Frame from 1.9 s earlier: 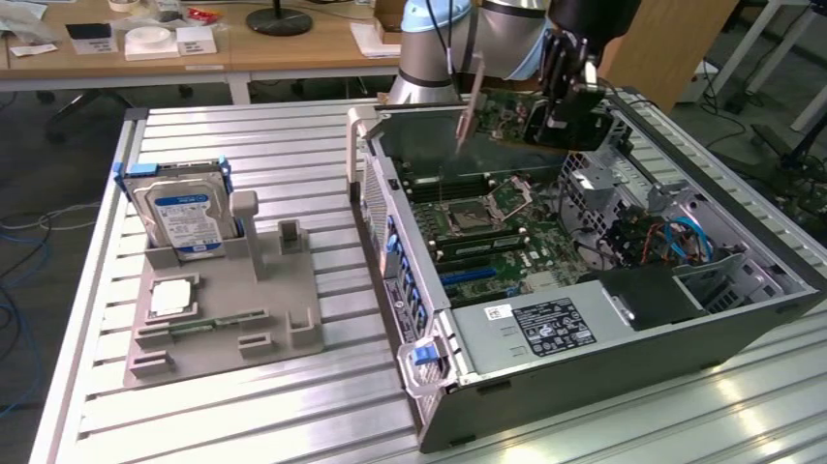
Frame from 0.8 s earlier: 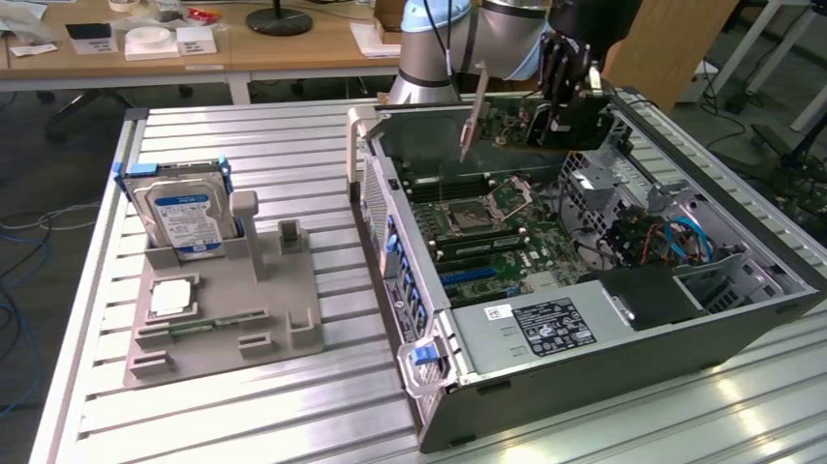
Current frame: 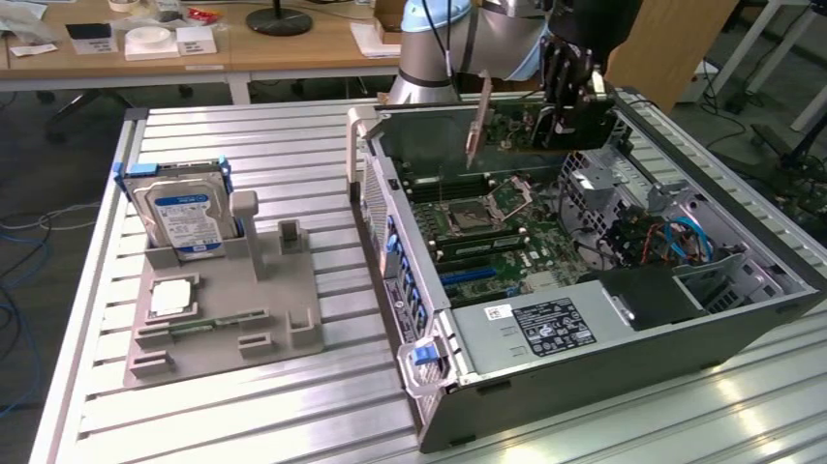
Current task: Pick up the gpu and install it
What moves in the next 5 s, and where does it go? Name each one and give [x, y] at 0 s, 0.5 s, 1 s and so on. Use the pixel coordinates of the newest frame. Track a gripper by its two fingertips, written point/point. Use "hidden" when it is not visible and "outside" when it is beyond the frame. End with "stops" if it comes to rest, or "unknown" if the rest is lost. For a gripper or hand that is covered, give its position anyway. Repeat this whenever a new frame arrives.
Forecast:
graphics card: [543, 126] [539, 128] [535, 130] [532, 131] [532, 131] [532, 131] [531, 131] [528, 135] stops
gripper: [547, 135]/[552, 145] [543, 137]/[548, 147] [539, 139]/[544, 150] [537, 141]/[542, 151] [537, 141]/[542, 151] [537, 141]/[542, 151] [535, 141]/[541, 152] [531, 143]/[537, 154] stops

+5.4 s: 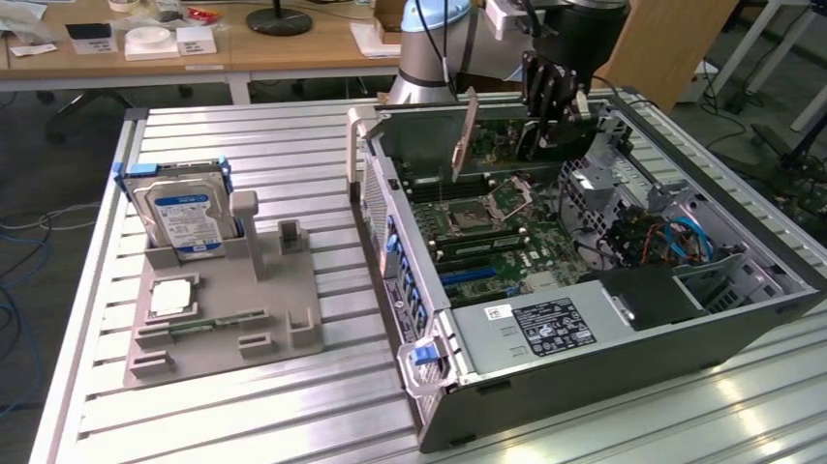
graphics card: [526, 139] [524, 140] [521, 142] [519, 147] [518, 151] [516, 156] [515, 161] [513, 165] [512, 170] [512, 175] [511, 179]
gripper: [531, 147]/[536, 157] [530, 147]/[536, 157] [526, 151]/[531, 161] [523, 155]/[529, 166] [522, 157]/[528, 168] [520, 165]/[527, 175] [518, 168]/[525, 178] [516, 171]/[522, 182] [515, 175]/[522, 186] [517, 180]/[523, 190] [513, 183]/[520, 193]

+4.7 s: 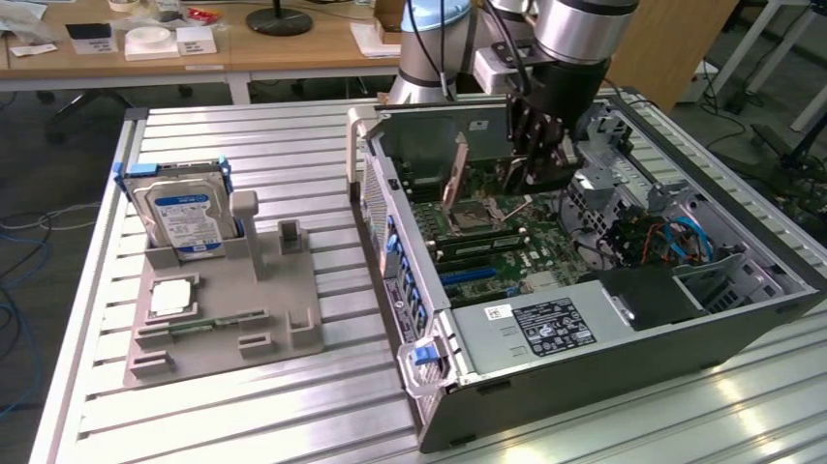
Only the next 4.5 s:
graphics card: [512, 177] [510, 180] [509, 183] [508, 186] [507, 189] [506, 192] [503, 196] [501, 200] [499, 204] [496, 208]
gripper: [516, 181]/[523, 192] [514, 184]/[520, 195] [516, 190]/[522, 200] [513, 191]/[520, 202] [513, 195]/[519, 206] [512, 198]/[519, 209] [510, 202]/[516, 213] [508, 206]/[514, 217] stops

